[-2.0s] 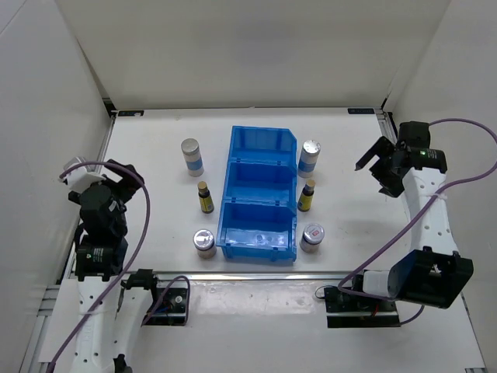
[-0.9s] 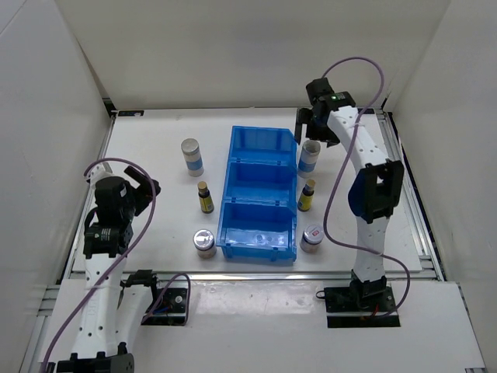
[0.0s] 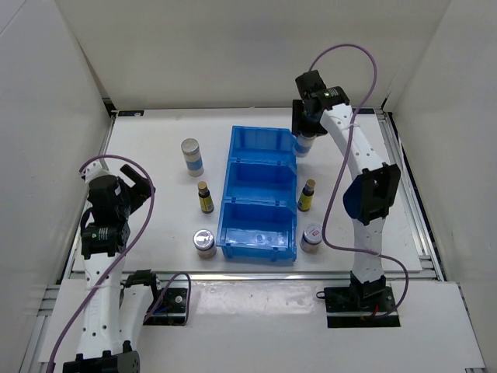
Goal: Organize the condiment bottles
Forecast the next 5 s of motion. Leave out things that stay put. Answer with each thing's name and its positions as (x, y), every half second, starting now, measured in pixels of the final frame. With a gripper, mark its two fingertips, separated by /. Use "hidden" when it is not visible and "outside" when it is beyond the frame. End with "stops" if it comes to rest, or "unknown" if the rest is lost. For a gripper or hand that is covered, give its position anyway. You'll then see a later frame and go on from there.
blue-labeled shaker with shiny lid: (305, 140) (278, 144) stops
blue-labeled shaker with gray lid: (193, 157) (193, 157) (193, 157) (193, 157) (193, 157) (193, 157) (193, 158) (210, 96) (238, 129) (247, 146) (249, 148)
robot's left gripper: (126, 198)/(148, 181) (126, 198)/(148, 181) (128, 193)/(150, 176) (131, 177)/(154, 164) (166, 136)/(189, 132) (180, 145)/(202, 144) (185, 151)/(201, 151) (199, 88)/(218, 88) (240, 123)/(257, 126) (241, 142)/(257, 145) (238, 137)/(260, 140)
robot's right gripper: (298, 135)/(315, 135) (270, 141)/(286, 139) (270, 138)/(295, 136) (295, 104)/(326, 108) (304, 124)/(335, 127) (309, 134)/(339, 138) (307, 137)/(337, 141) (309, 153)/(338, 157) (311, 160)/(341, 164) (310, 171)/(339, 175) (301, 180)/(328, 182)

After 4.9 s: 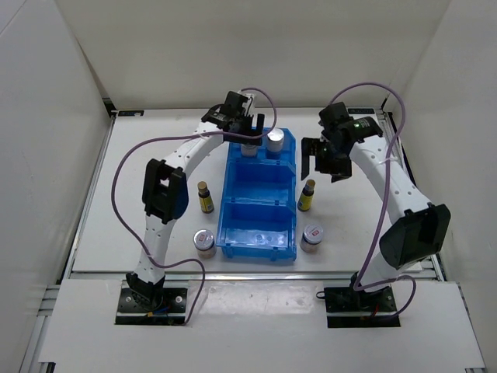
small yellow-labeled bottle: (306, 195) (306, 195) (304, 191) (293, 170) (281, 186) (278, 188) stops
small yellow-labeled bottle: (205, 197) (205, 197) (205, 197) (205, 197) (205, 197) (205, 197) (204, 197) (201, 195) (229, 160) (246, 174) (249, 184)
robot's left gripper: (239, 140)/(261, 143) (210, 100)/(238, 105) (186, 167)/(213, 178) (181, 169)/(210, 176) (185, 172)/(214, 177) (186, 183)/(213, 188) (182, 189)/(205, 188) (191, 187)/(201, 186) (211, 146)/(222, 145) (242, 171)/(252, 173) (237, 174)/(260, 179)
robot's right gripper: (303, 178)/(330, 180) (300, 193)/(318, 193) (303, 193)/(312, 193) (291, 172)/(300, 171) (276, 195)/(284, 193) (267, 193)/(290, 187) (277, 165)/(307, 161) (284, 177)/(314, 171) (293, 181)/(324, 176) (309, 192)/(339, 189) (309, 222)/(339, 219)

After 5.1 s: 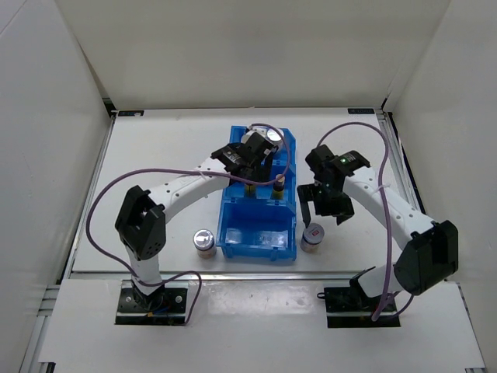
short silver-lidded jar: (312, 238) (312, 235) (312, 213) (288, 208) (288, 226) (281, 222) (278, 231) stops
short silver-lidded jar: (204, 243) (204, 243) (204, 243) (204, 243) (204, 243) (204, 243) (204, 243) (198, 243) hidden (241, 223) (241, 224)
robot's left gripper: (235, 173)/(261, 178) (197, 169)/(227, 170) (185, 205)/(213, 205) (182, 217)/(209, 217) (185, 224)/(212, 224) (185, 230)/(212, 229) (187, 236)/(214, 235) (188, 239)/(208, 238) (193, 186)/(215, 184) (229, 213)/(249, 218) (233, 215)/(256, 219)
robot's right gripper: (307, 225)/(336, 223) (301, 239)/(327, 235) (300, 211)/(320, 207) (279, 213)/(298, 206) (279, 231)/(296, 222) (272, 228)/(289, 219) (268, 239)/(286, 229) (265, 210)/(291, 197) (283, 216)/(311, 204) (309, 203)/(340, 199) (313, 206)/(345, 202)

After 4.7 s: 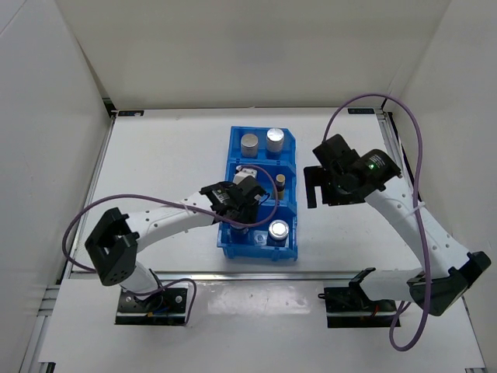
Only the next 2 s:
robot's left gripper: (230, 216)/(250, 220) (228, 200)/(255, 205) (158, 162)/(190, 160) (134, 170)/(162, 161) (127, 193)/(151, 180)
robot's right gripper: (313, 204)/(344, 201) (312, 204)/(344, 200) (319, 197)/(351, 197) (332, 193)/(364, 199) (339, 187)/(371, 193)

